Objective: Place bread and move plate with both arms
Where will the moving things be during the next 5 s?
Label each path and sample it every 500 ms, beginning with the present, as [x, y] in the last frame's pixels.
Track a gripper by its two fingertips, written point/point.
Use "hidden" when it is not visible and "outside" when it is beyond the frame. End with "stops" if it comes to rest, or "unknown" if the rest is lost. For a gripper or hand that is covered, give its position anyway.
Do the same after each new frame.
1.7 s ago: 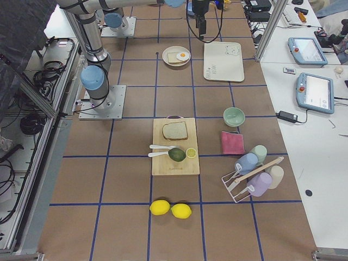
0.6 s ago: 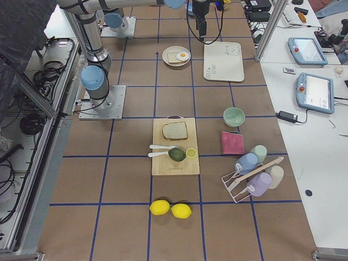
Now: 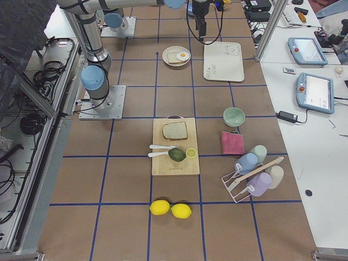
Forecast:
robot's right gripper: [198, 30]/[201, 41] [198, 31]/[201, 41] [195, 36]/[198, 47] [191, 74]/[193, 84] [184, 108]/[186, 118] [174, 123]/[176, 129] [173, 122]/[175, 127] [172, 121]/[174, 127] [172, 121]/[173, 127] [172, 122]/[173, 127] [172, 125]/[172, 125]

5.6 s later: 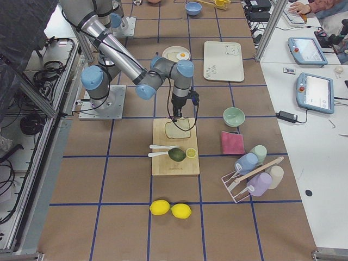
loose bread slice: [178, 129] [185, 104] [192, 79] [189, 64] [183, 52] [180, 50] [179, 51] stops
robot's left gripper: outside outside outside outside outside outside outside outside outside outside/[184, 1] [185, 12]/[185, 17]
robot's right gripper: [175, 121]/[175, 121] [184, 102]/[184, 103] [192, 68]/[192, 68] [185, 43]/[185, 43] [179, 39]/[179, 39] [176, 43]/[176, 44] [175, 45]/[175, 45] [180, 38]/[179, 43] [193, 36]/[194, 45] [200, 38]/[204, 49] [201, 35]/[205, 46]

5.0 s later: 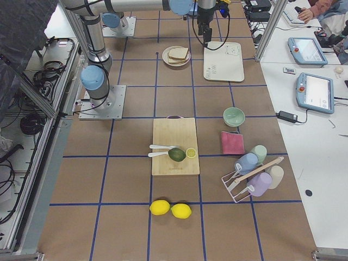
loose bread slice: [178, 53] [178, 53] [178, 53] [178, 53] [178, 53] [181, 51] [188, 47] [195, 43] [204, 43] [213, 46] [221, 53]
round cream plate: [176, 56] [176, 56] [176, 56] [176, 56] [176, 56] [179, 54] [186, 50] [193, 45] [203, 46] [213, 48] [221, 55]
bread slice with egg topping: [176, 58] [176, 58] [176, 58] [176, 58] [176, 57] [179, 55] [186, 51] [193, 47] [203, 48] [213, 50] [221, 57]
robot's left gripper: [185, 13]/[185, 18] [186, 29]/[186, 34] [186, 40]/[185, 44] [182, 44]/[181, 48] [181, 45]/[181, 48] [182, 46]/[182, 47] [187, 41]/[187, 42] [195, 34]/[195, 35] [209, 35]/[209, 36] [221, 41]/[221, 42] [223, 45]/[223, 45]
robot's right gripper: [201, 35]/[205, 46] [198, 29]/[202, 40] [197, 31]/[201, 41] [198, 32]/[201, 42] [199, 31]/[203, 41] [201, 30]/[204, 40] [201, 30]/[204, 41] [201, 31]/[204, 41] [201, 31]/[204, 41] [202, 31]/[205, 41] [203, 33]/[206, 44]

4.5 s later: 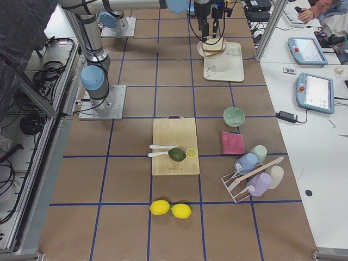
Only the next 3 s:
loose bread slice: [213, 45] [221, 52] [220, 54] stops
round cream plate: [212, 47] [221, 55] stops
bread slice with egg topping: [212, 49] [221, 57] stops
robot's left gripper: [221, 41]/[221, 41] [223, 45]/[223, 45] [224, 42]/[223, 44] [221, 28]/[220, 33] [211, 7]/[210, 13] outside/[198, 4] outside/[193, 2]

